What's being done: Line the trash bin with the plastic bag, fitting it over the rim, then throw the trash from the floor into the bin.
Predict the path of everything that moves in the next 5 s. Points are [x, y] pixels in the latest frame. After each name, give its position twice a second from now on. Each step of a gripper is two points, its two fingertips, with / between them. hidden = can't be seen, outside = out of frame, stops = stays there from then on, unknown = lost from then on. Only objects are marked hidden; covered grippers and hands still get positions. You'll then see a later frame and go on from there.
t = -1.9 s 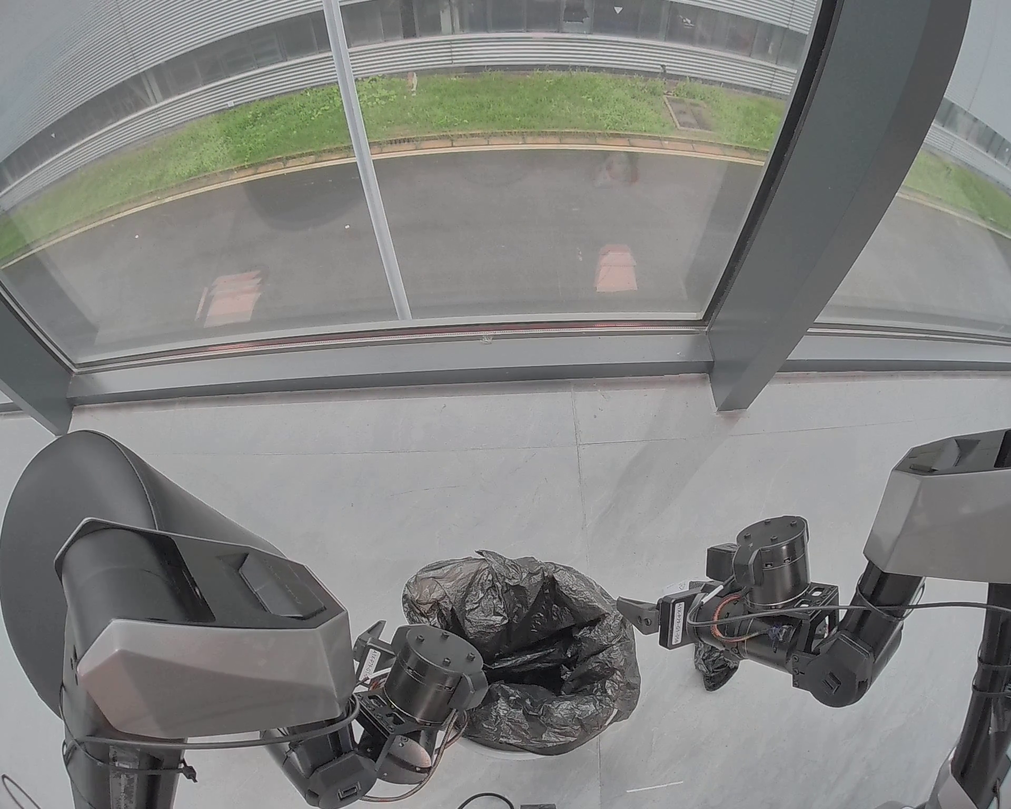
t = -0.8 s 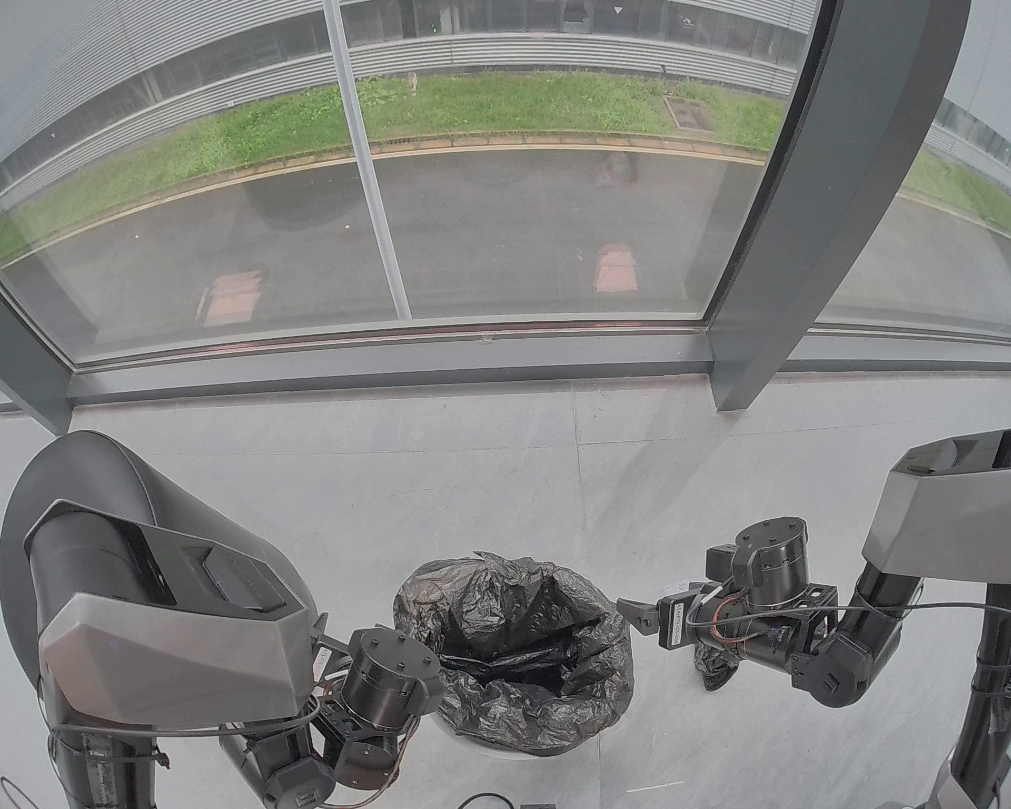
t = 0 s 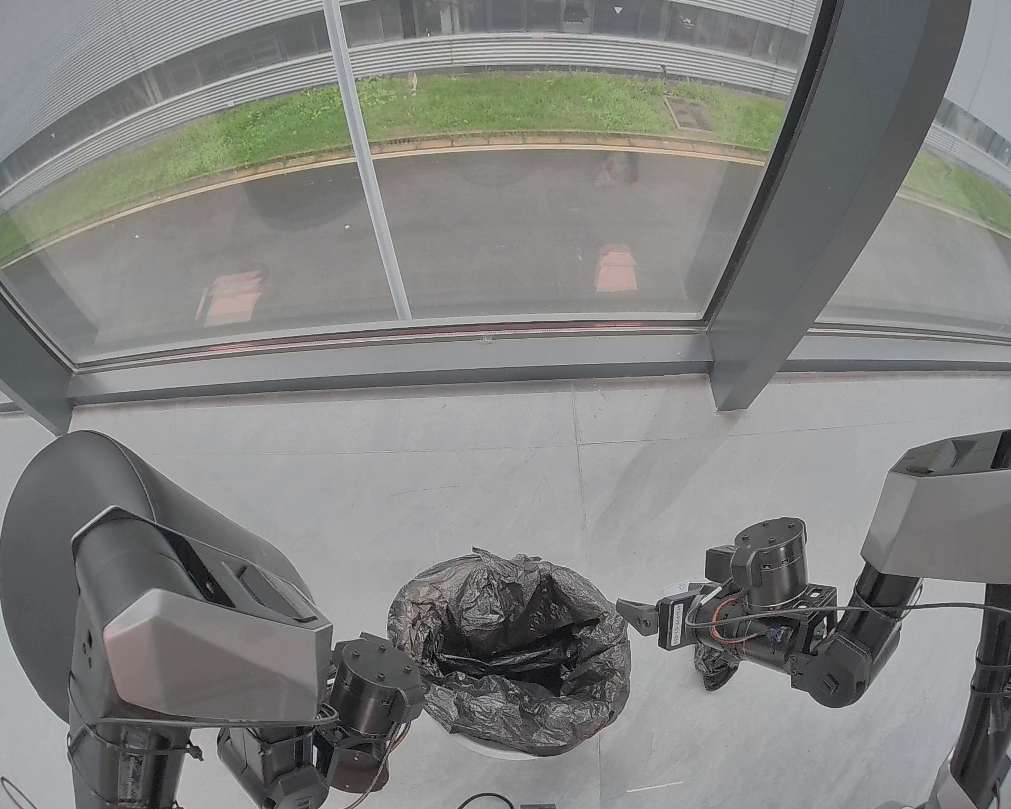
black plastic bin liner: [510, 651] [528, 654] [542, 644] [557, 635] [565, 629] stops
round white trash bin: [515, 662] [528, 662] [542, 653] [556, 644] [564, 638] stops
robot's left gripper: [320, 628]/[401, 659] [344, 663]/[420, 691] [359, 650]/[434, 676] [374, 621]/[451, 642] [369, 628]/[447, 647] [351, 603]/[436, 614] [316, 573]/[400, 573] [315, 575]/[398, 575] [318, 580]/[400, 580] [319, 583]/[401, 583] [320, 587]/[402, 588]
robot's right gripper: [622, 602]/[690, 588] [622, 605]/[689, 590] [619, 601]/[687, 587] [619, 605]/[686, 591] [617, 625]/[683, 602] [530, 692]/[596, 637] [478, 693]/[543, 643] [497, 728]/[559, 679] [497, 762]/[556, 708] [479, 790]/[535, 733] [477, 787]/[534, 731]

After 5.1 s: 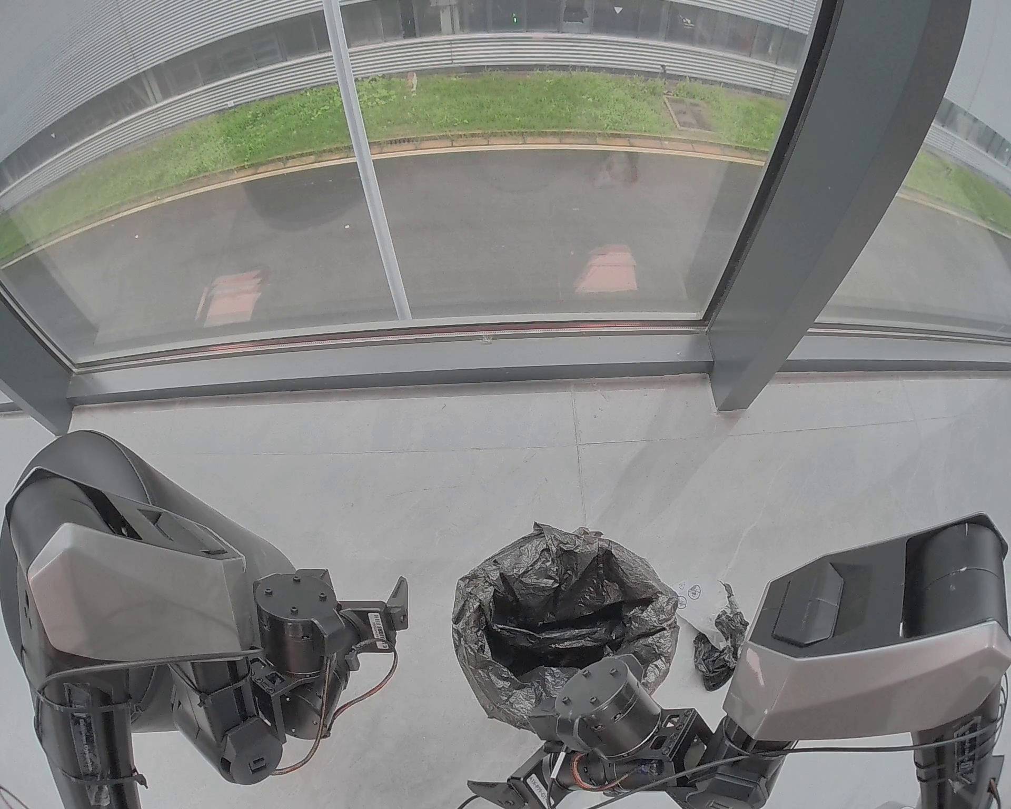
robot's left gripper: [320, 588]/[402, 588] [320, 586]/[402, 587] [320, 588]/[402, 588] [320, 591]/[402, 591] [321, 592]/[403, 593] [322, 594]/[403, 595] [323, 596]/[404, 598] [323, 597]/[404, 599] [322, 593]/[404, 593] [268, 515]/[358, 509] [89, 489]/[173, 482]
robot's right gripper: [473, 781]/[532, 728] [470, 680]/[539, 637] [479, 619]/[551, 586] [501, 599]/[576, 572] [500, 578]/[575, 554] [497, 592]/[569, 568] [495, 606]/[564, 581] [498, 612]/[565, 587] [518, 626]/[591, 596] [549, 653]/[632, 609] [628, 538]/[710, 507]

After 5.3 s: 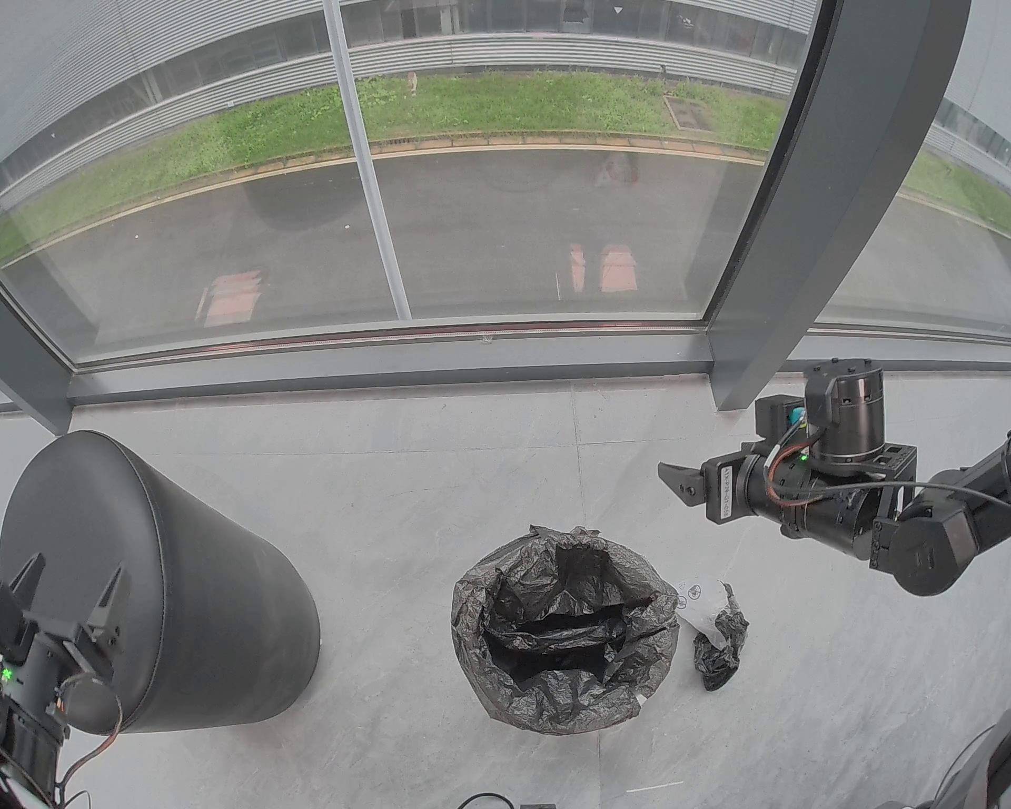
robot's left gripper: [47, 564]/[126, 573] [14, 677]/[80, 685] [49, 691]/[119, 719] [55, 690]/[134, 732] [49, 694]/[114, 719] stops
robot's right gripper: [666, 465]/[744, 446] [694, 413]/[768, 403] [669, 391]/[742, 382] [637, 404]/[705, 394] [645, 483]/[702, 460] [662, 515]/[712, 485] [675, 537]/[721, 506] [673, 547]/[717, 515] [674, 567]/[717, 535] [681, 603]/[722, 570] [683, 613]/[723, 580]

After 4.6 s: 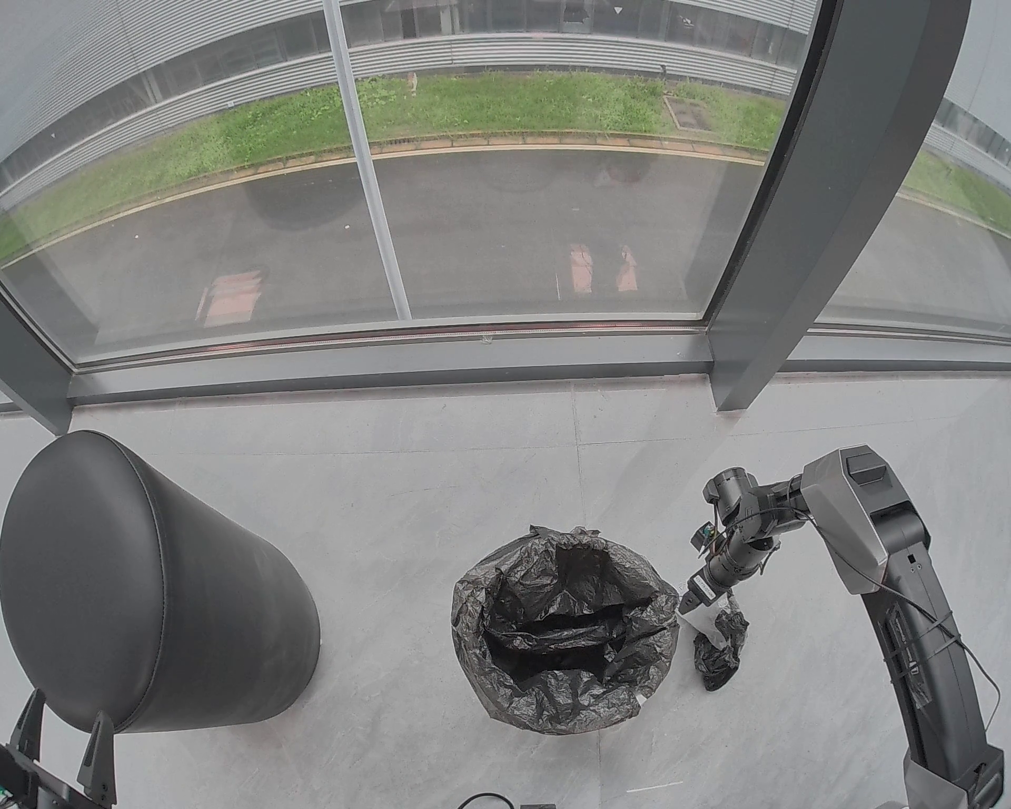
crumpled black and white plastic trash: [712, 634] [712, 634] [716, 637] [729, 579] [739, 481] [660, 496] [615, 555] [602, 589] [576, 587] [561, 606] [573, 640]
robot's left gripper: [47, 694]/[108, 717] [47, 694]/[108, 717] [47, 694]/[107, 716] [47, 694]/[107, 716] [37, 686]/[97, 707] [27, 676]/[91, 701] [25, 676]/[88, 699] [54, 694]/[126, 730] stops
robot's right gripper: [683, 610]/[723, 577] [683, 613]/[724, 581] [704, 601]/[708, 599] [716, 556]/[719, 553] [741, 421]/[745, 419] [632, 430]/[636, 426] [601, 500]/[606, 494] [582, 541]/[587, 535] [559, 539]/[564, 533] [524, 584]/[585, 509] [523, 599]/[584, 522]

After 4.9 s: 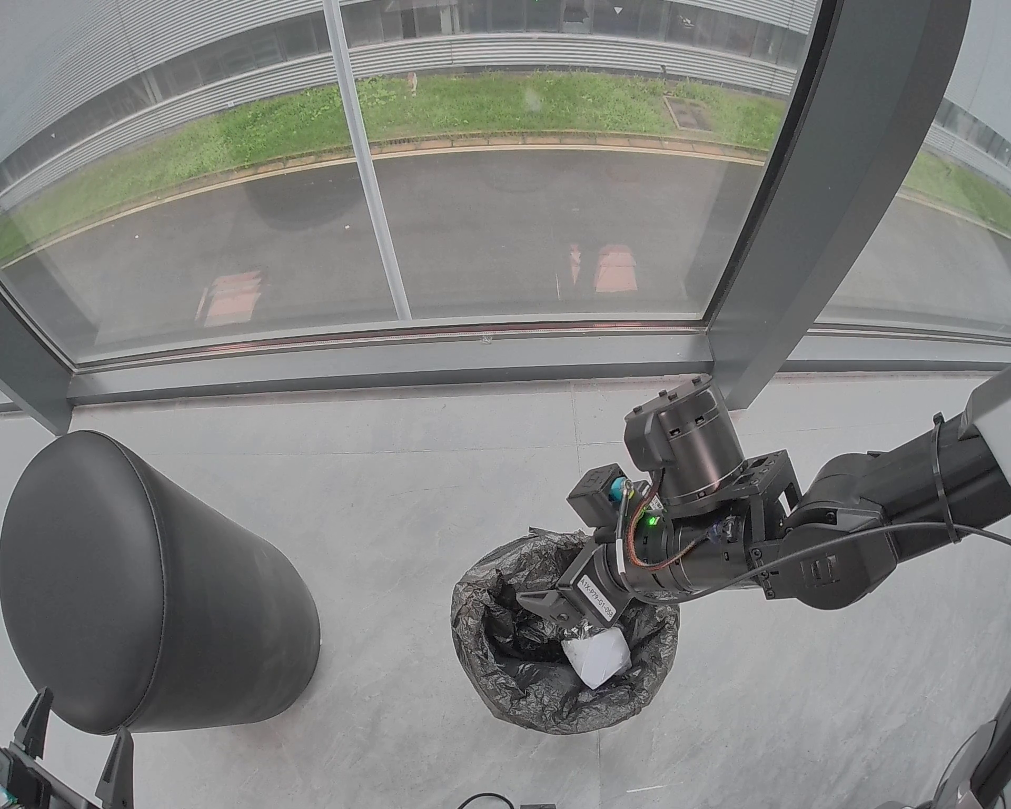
robot's right gripper: [524, 595]/[585, 518] [525, 626]/[562, 575] [528, 616]/[530, 614] [517, 586]/[519, 583] [520, 589]/[523, 587] [540, 591]/[542, 589] [556, 604]/[558, 602] [567, 627]/[569, 625] [562, 638]/[564, 636] [570, 648]/[572, 646] [600, 687]/[602, 685]

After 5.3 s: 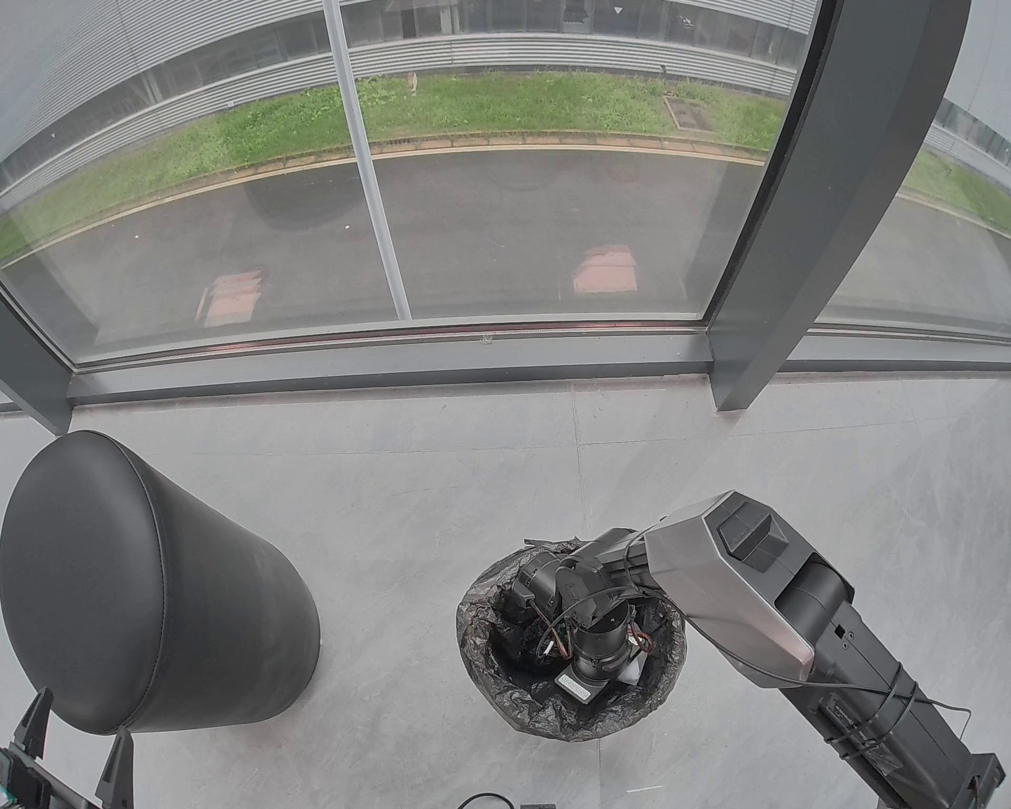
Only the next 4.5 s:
robot's right gripper: [601, 689]/[603, 687] [603, 663]/[605, 661] [638, 610]/[641, 608] [689, 493]/[692, 490] [907, 321]/[909, 320] outside outside stops

